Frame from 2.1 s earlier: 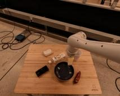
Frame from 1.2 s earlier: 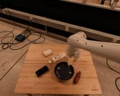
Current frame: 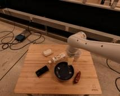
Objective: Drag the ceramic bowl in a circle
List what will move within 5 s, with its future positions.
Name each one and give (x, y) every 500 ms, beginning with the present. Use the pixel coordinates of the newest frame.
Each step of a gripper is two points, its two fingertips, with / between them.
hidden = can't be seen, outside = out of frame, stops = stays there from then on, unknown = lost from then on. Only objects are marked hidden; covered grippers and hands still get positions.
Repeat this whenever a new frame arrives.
black ceramic bowl: (64, 71) (64, 71) (64, 71) (64, 71) (64, 72) (65, 73) (61, 70) (58, 73) (61, 78) (66, 75) (63, 70)
robot's right gripper: (68, 65)/(65, 53) (68, 67)/(65, 55) (66, 72)/(63, 60) (65, 73)/(61, 62) (64, 70)/(62, 64) (63, 66)/(63, 65) (58, 62)/(57, 62) (53, 65)/(53, 64) (59, 69)/(59, 68) (64, 66)/(64, 66) (61, 61)/(61, 61)

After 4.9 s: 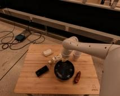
black ceramic bowl: (64, 70) (57, 72) (55, 77) (61, 77) (67, 77) (67, 75) (63, 73) (59, 70) (57, 75) (59, 80) (66, 80)
robot's right gripper: (62, 62)/(62, 61) (55, 63)/(55, 62) (52, 67)/(52, 67) (58, 71)/(57, 71) (65, 70)/(65, 69) (69, 65)/(68, 64) (64, 62)/(64, 61) (57, 62)/(57, 61) (52, 67)/(51, 66) (55, 71)/(55, 70) (64, 71)/(63, 70)

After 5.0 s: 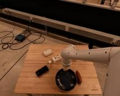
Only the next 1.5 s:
black ceramic bowl: (66, 80) (64, 73) (60, 72) (60, 74)
robot's right gripper: (64, 71)/(63, 70) (62, 66)/(62, 65) (58, 68)/(57, 61) (59, 71)/(56, 60)

